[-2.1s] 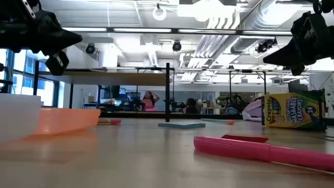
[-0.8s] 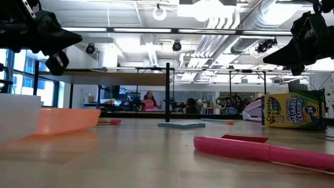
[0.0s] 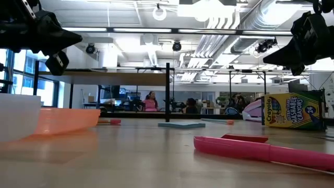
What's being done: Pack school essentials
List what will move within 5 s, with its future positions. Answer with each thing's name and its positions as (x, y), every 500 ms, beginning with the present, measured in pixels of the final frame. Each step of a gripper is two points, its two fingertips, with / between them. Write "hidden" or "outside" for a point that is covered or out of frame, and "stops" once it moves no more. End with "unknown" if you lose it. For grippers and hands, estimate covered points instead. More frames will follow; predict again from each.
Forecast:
robot's right gripper: (262, 62)/(262, 62) (262, 60)/(262, 60) (261, 33)/(261, 33) (272, 24)/(272, 24) (321, 27)/(321, 27) outside outside outside outside outside outside

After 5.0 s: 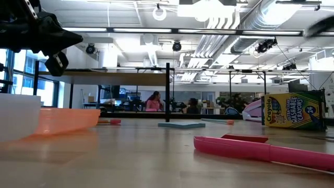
red-handled scissors: (327, 138) (299, 88) (223, 60) (179, 30) (147, 5) hidden hidden hidden hidden (138, 6) (142, 6)
robot's left gripper: (83, 39)/(83, 39) (80, 37)/(80, 37) (80, 39)/(80, 38) (82, 41)/(78, 32) (80, 17)/(75, 6) (65, 8)/outside (62, 13)/(62, 10) (50, 36)/(50, 36) (22, 39)/(22, 39) outside outside
robot's right gripper: outside outside (228, 66)/(229, 72) (165, 24)/(166, 30) outside outside outside outside outside outside outside/(148, 0)

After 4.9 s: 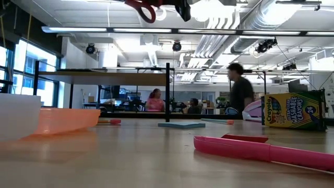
red-handled scissors: (139, 7) (151, 5) (151, 5) (151, 5) (152, 5) (155, 3) (156, 3) hidden hidden (78, 9) (77, 29)
white and orange pencil case: (41, 119) (41, 119) (41, 119) (53, 123) (64, 128) (68, 130) stops
robot's left gripper: outside outside outside outside outside outside outside (23, 60)/(23, 60) (48, 68)/(48, 68) (56, 70)/(56, 70) (58, 70)/(58, 70)
robot's right gripper: (145, 0)/(146, 1) outside outside outside outside outside outside outside outside outside (76, 17)/(78, 22)

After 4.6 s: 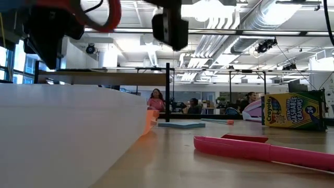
red-handled scissors: (78, 9) (76, 33) (74, 58) (73, 72) hidden hidden hidden hidden hidden hidden hidden
robot's left gripper: (57, 70)/(57, 70) (58, 70)/(58, 70) (58, 70)/(58, 70) (58, 70)/(58, 70) (58, 70)/(58, 70) (68, 69)/(67, 64) (105, 49)/(104, 43) (114, 58)/(114, 55) (113, 92)/(115, 90) (116, 93)/(119, 91) (116, 95)/(118, 94)
robot's right gripper: outside (76, 25)/(78, 30) (90, 51)/(92, 55) (83, 41)/(99, 67) outside/(94, 21) outside outside outside outside (241, 3)/(243, 6) (239, 10)/(242, 12)

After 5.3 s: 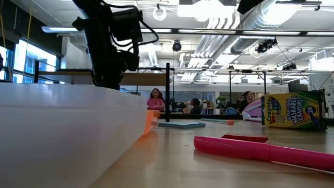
yellow pencil with pink eraser: hidden hidden hidden hidden hidden hidden (78, 75) (45, 44) (11, 12) (19, 29) (30, 46)
robot's left gripper: (116, 106)/(118, 107) (116, 116)/(119, 119) (115, 121)/(117, 124) (115, 123)/(115, 124) (117, 119)/(117, 119) (120, 107)/(120, 108) (142, 72)/(142, 72) (139, 13)/(138, 12) outside (106, 61)/(102, 60) (119, 79)/(105, 78)
robot's right gripper: (239, 12)/(242, 14) (237, 13)/(240, 15) (237, 13)/(240, 15) (237, 13)/(240, 15) (237, 13)/(240, 15) (237, 13)/(240, 15) (236, 12)/(239, 15) (236, 12)/(240, 15) (234, 1)/(239, 8) outside/(237, 5) outside/(237, 5)

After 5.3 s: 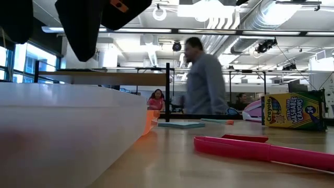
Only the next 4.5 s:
robot's left gripper: (123, 82)/(94, 79) (145, 41)/(134, 37) (141, 23)/(138, 21) (112, 38)/(112, 35) (99, 61)/(101, 58) (105, 60)/(107, 58) stops
robot's right gripper: outside/(238, 5) (237, 1)/(241, 8) (234, 11)/(239, 16) (235, 27)/(240, 31) (238, 68)/(244, 71) (222, 79)/(228, 83) (220, 96)/(226, 98) (226, 114)/(232, 114) (226, 125)/(232, 124) (232, 125)/(232, 125)

